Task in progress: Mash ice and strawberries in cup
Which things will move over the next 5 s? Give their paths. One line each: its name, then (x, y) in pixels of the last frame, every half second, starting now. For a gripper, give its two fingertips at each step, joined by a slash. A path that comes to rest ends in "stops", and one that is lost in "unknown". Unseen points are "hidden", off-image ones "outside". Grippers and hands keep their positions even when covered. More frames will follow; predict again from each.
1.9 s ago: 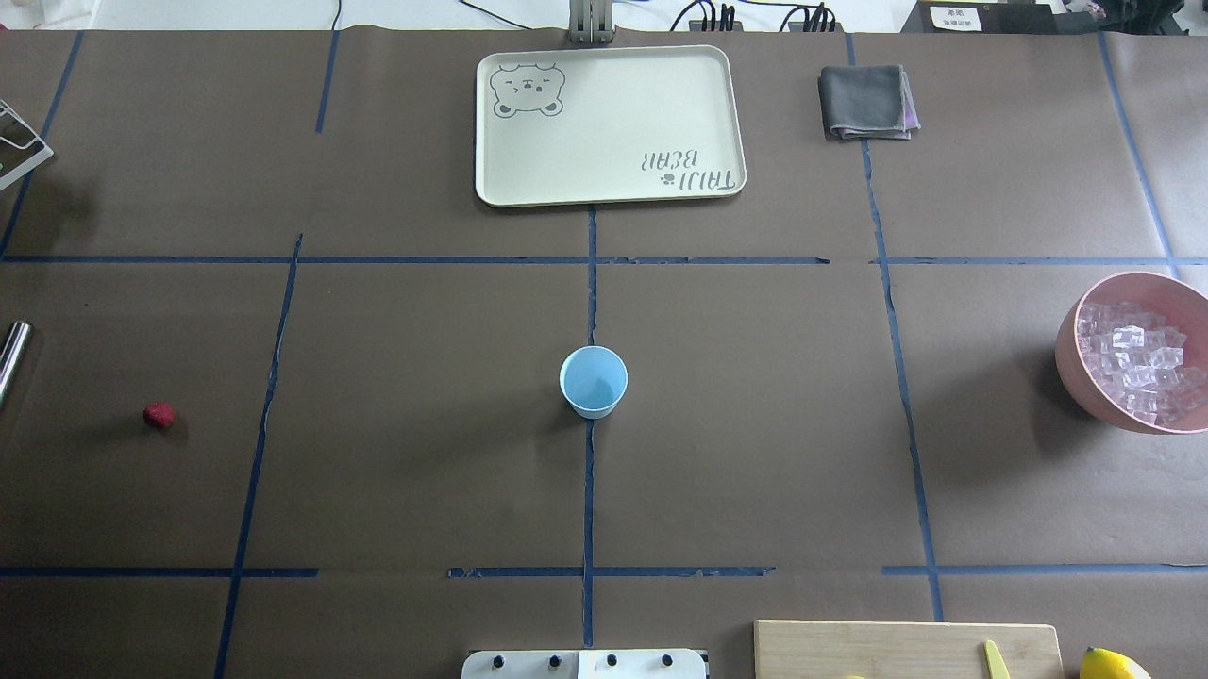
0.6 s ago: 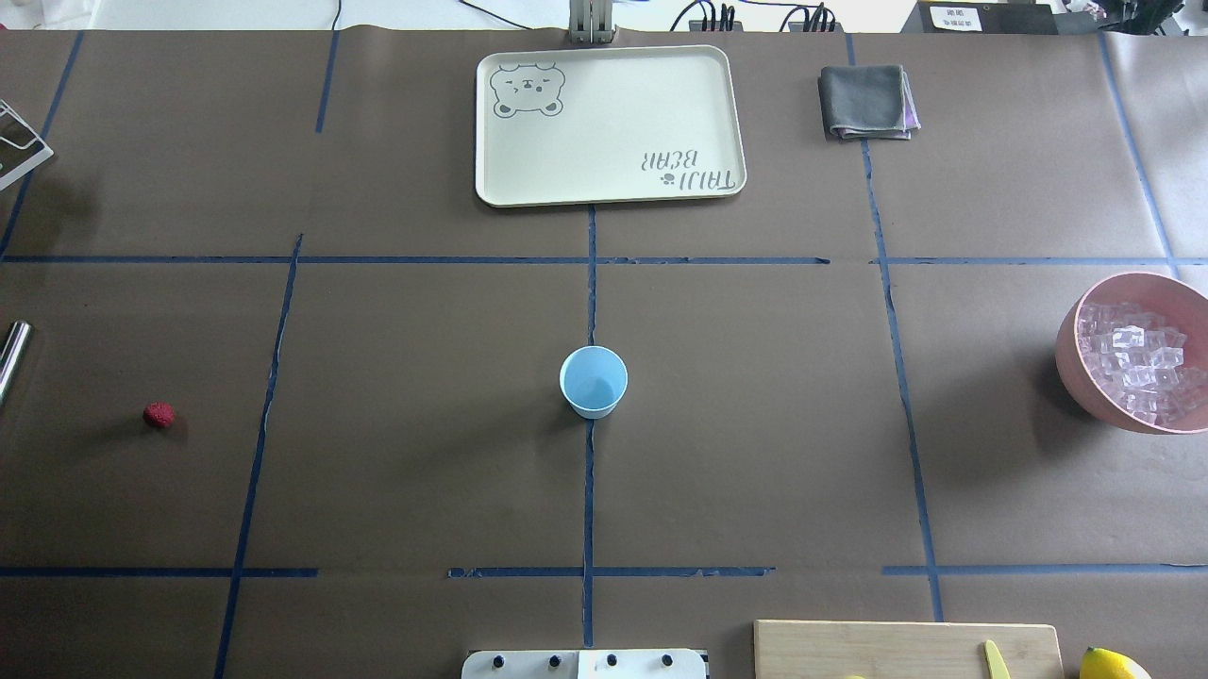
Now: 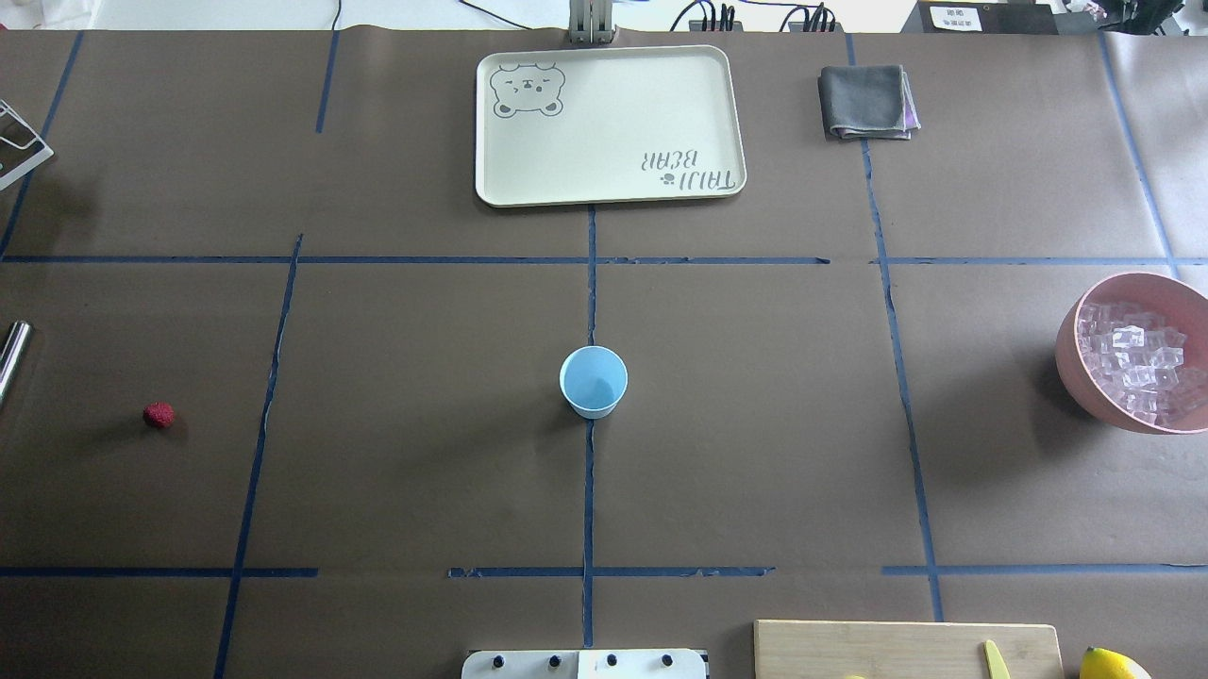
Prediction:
clear ice cube: (1132, 375) (1132, 375) (1132, 375) (1132, 375) (1132, 375) (1132, 375) (1132, 375) (1132, 375) (1133, 372) (1110, 344) (1050, 286)
robot's right gripper: outside outside (1161, 329)/outside (1140, 356)/outside (1124, 372)/(1185, 371) (1115, 375)/(1169, 374) (1112, 376)/(1165, 375) (1114, 378)/(1160, 376) (1122, 378)/(1141, 378) (1138, 362)/(1158, 362) (1068, 294)/(1090, 294)

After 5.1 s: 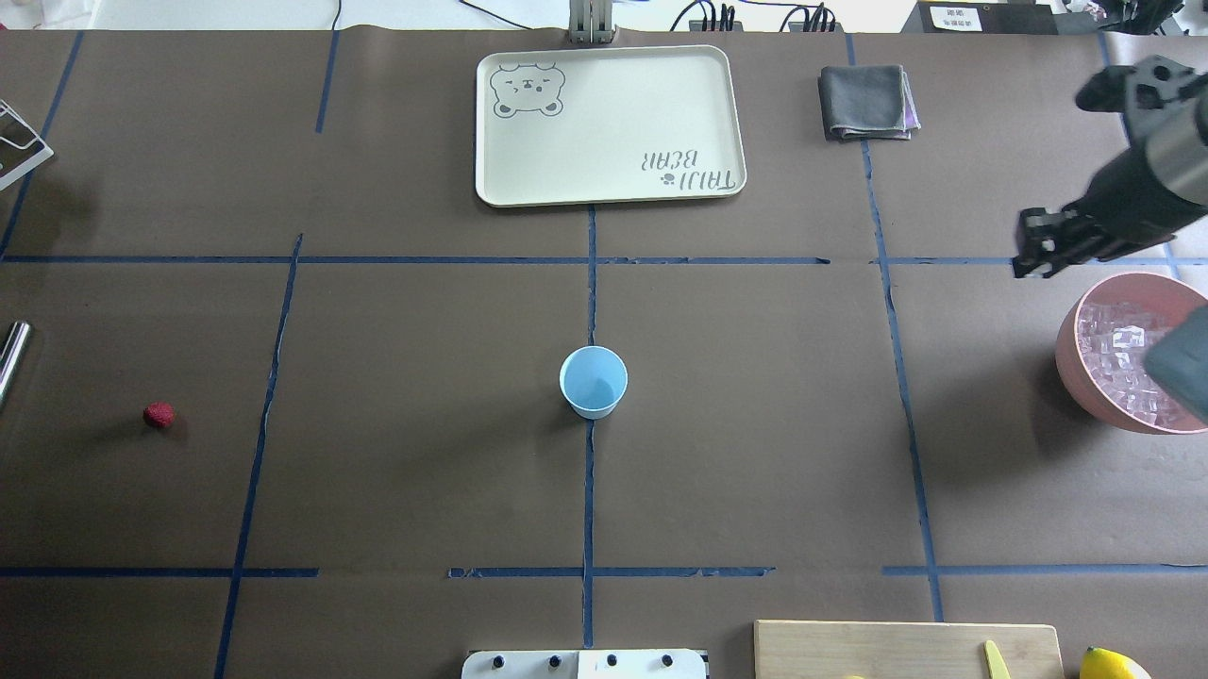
clear ice cube: (1034, 272) (793, 313) (627, 366) (587, 382) (587, 381) (589, 381) (591, 390) stops
robot's right gripper: (1018, 275)/(1040, 275) (763, 313)/(786, 314) (591, 371)/(613, 373) (572, 380)/(593, 382) (575, 375)/(596, 376) (577, 372)/(599, 374) (568, 371)/(614, 375) (555, 365)/(629, 372) (595, 320)/(676, 328) (797, 227)/(883, 235) (1028, 229)/(1114, 228)

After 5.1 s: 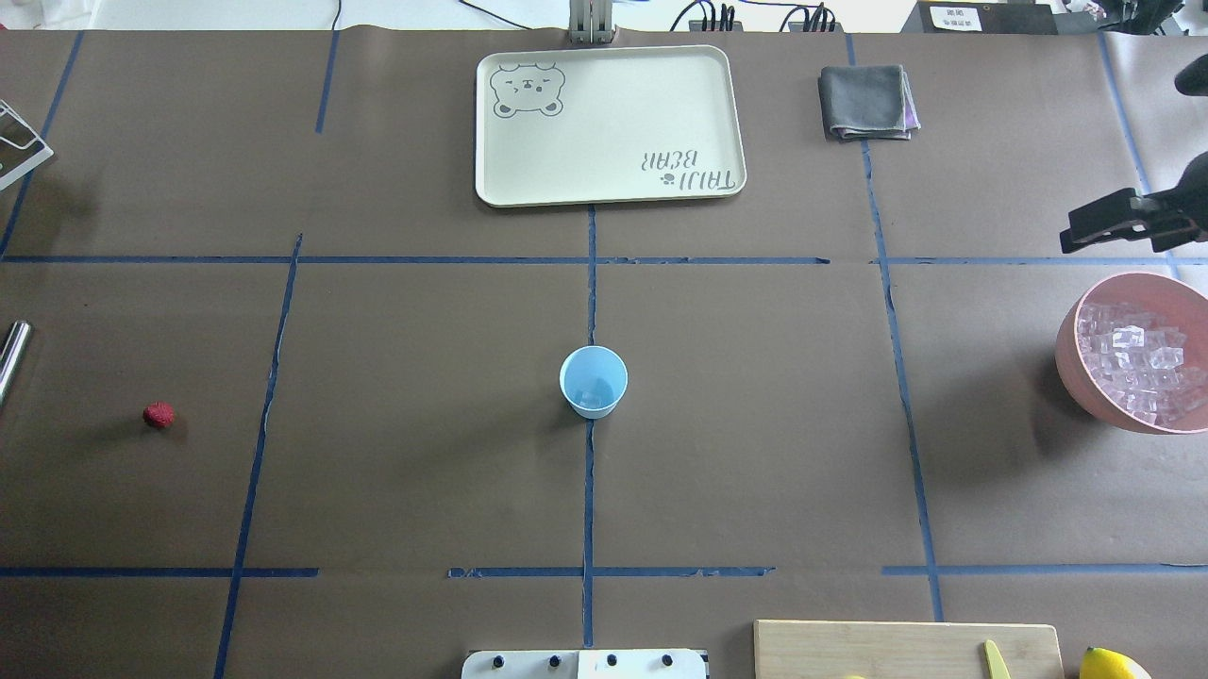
clear ice cube: (1127, 338) (1127, 338) (1127, 338) (1127, 338) (1127, 338) (1127, 338) (1126, 338) (1124, 340) (1121, 341) (1124, 335) (1111, 301)
robot's right gripper: (1063, 244)/(1146, 243) (1103, 279)/(1178, 279) (1114, 299)/(1183, 301) (1109, 316)/(1153, 316) (1106, 325)/(1147, 325) (1109, 328)/(1151, 328) (1109, 330)/(1151, 330) (1103, 337)/(1145, 337) (1102, 339)/(1139, 338) (1109, 333)/(1126, 333) (1094, 295)/(1112, 295)

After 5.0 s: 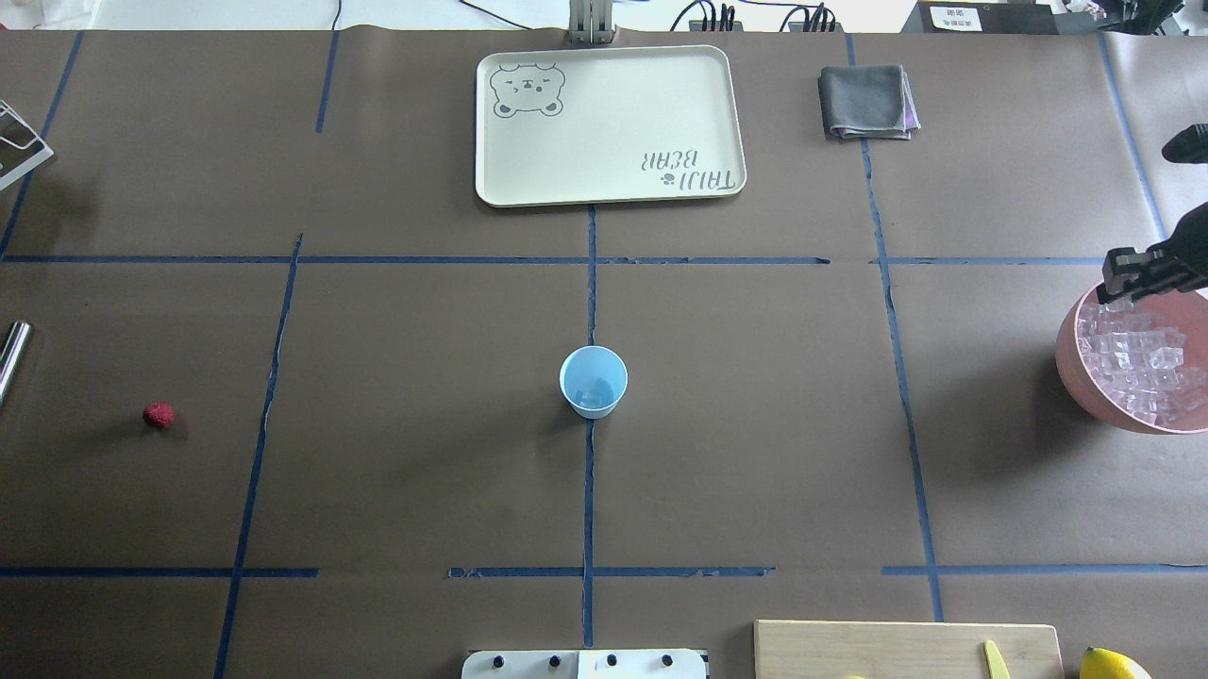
clear ice cube: (1115, 302) (900, 273) (698, 317) (606, 353) (586, 365) (588, 370) (593, 378) (599, 388) stops
robot's right gripper: (1096, 296)/(1114, 296) (894, 261)/(914, 261) (688, 311)/(707, 312) (575, 349)/(593, 351) (568, 358)/(586, 360) (578, 363)/(596, 365) (561, 360)/(614, 366) (548, 352)/(625, 361) (667, 281)/(751, 287) (955, 250)/(1042, 245) (1118, 315)/(1201, 311)

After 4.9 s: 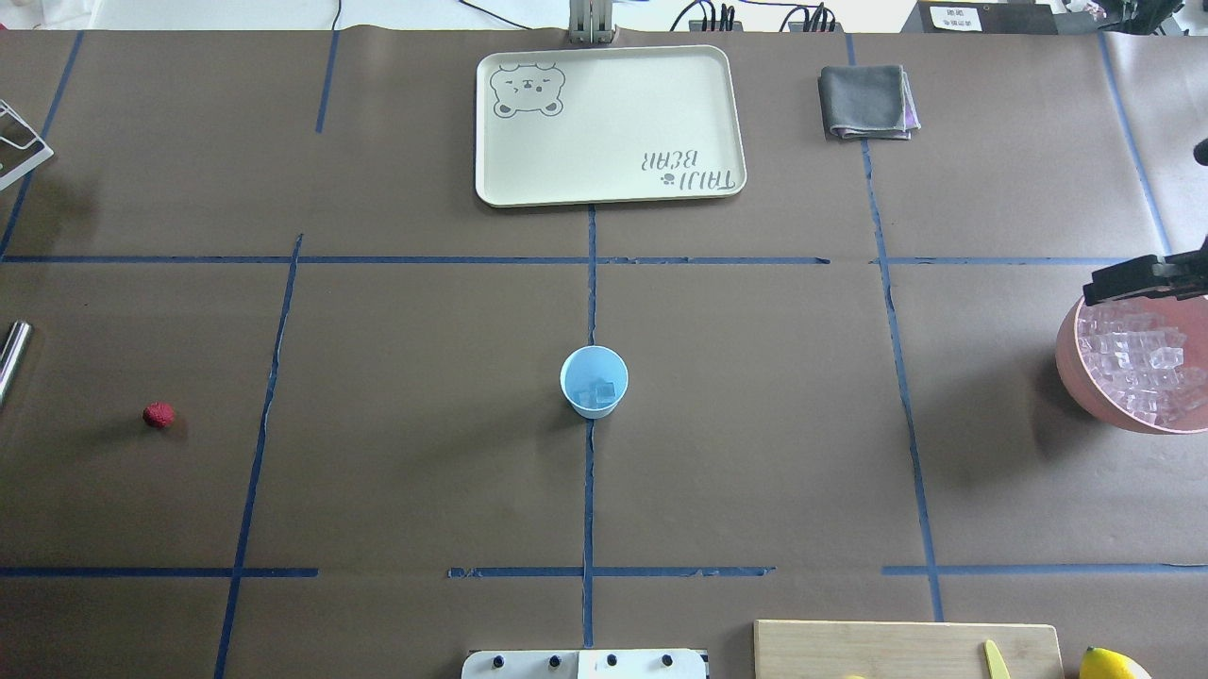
clear ice cube: (1159, 356) (1159, 356) (1159, 356) (1159, 356) (1159, 356) (1159, 356) (1114, 316) (1069, 276) (905, 264) (698, 315) (607, 347)
robot's right gripper: (1087, 296)/(1170, 291) (1140, 336)/outside (1138, 346)/outside (1132, 355)/outside (1130, 360)/(1199, 360) (1134, 360)/(1186, 360) (1159, 347)/(1180, 347) (1130, 284)/(1154, 284) (877, 267)/(900, 266) (646, 311)/(667, 311) (585, 355)/(606, 354)

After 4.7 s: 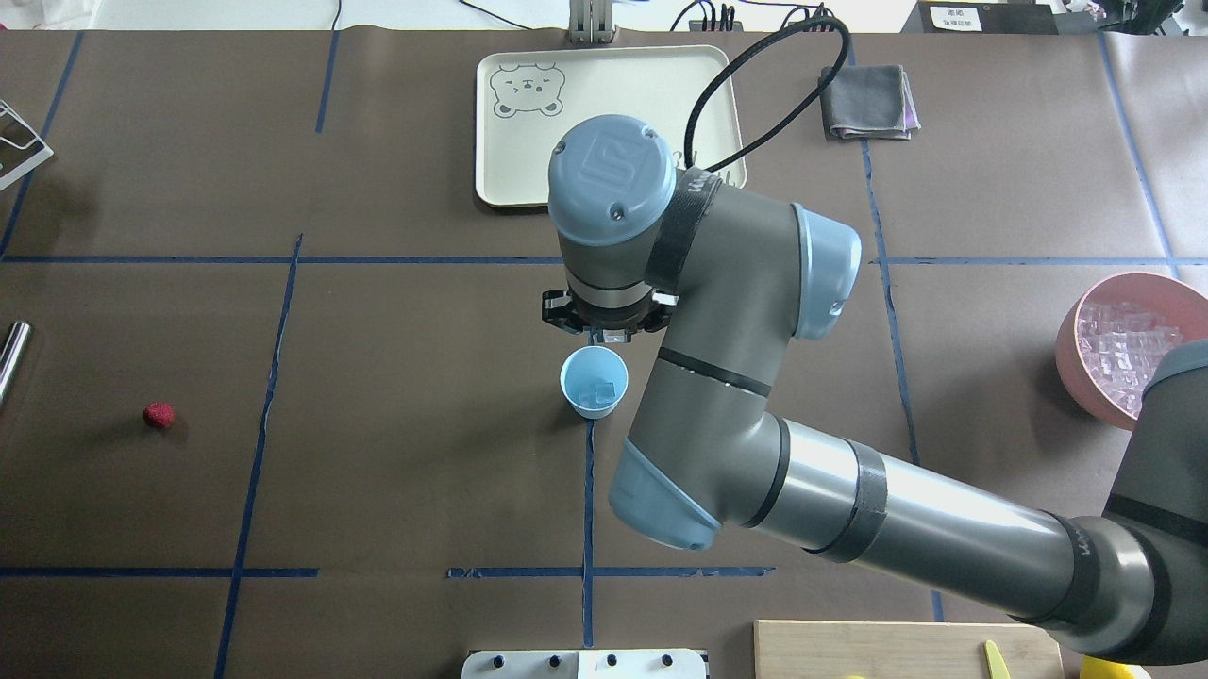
clear ice cube: (611, 338) (604, 355) (596, 372) (594, 382) stops
robot's left gripper: outside outside outside outside outside outside outside/(47, 299) (68, 359)/(140, 354) (111, 403)/(182, 399) (123, 415)/(190, 410) (128, 415)/(187, 411)
robot's right gripper: (603, 334)/(624, 334) (582, 361)/(603, 360) (581, 363)/(603, 363) (560, 362)/(621, 361) (555, 339)/(635, 338) (664, 279)/(743, 271) (849, 225)/(929, 214) (1018, 193)/(1098, 176) (1122, 194)/(1200, 177) (1158, 202)/outside (1162, 205)/outside

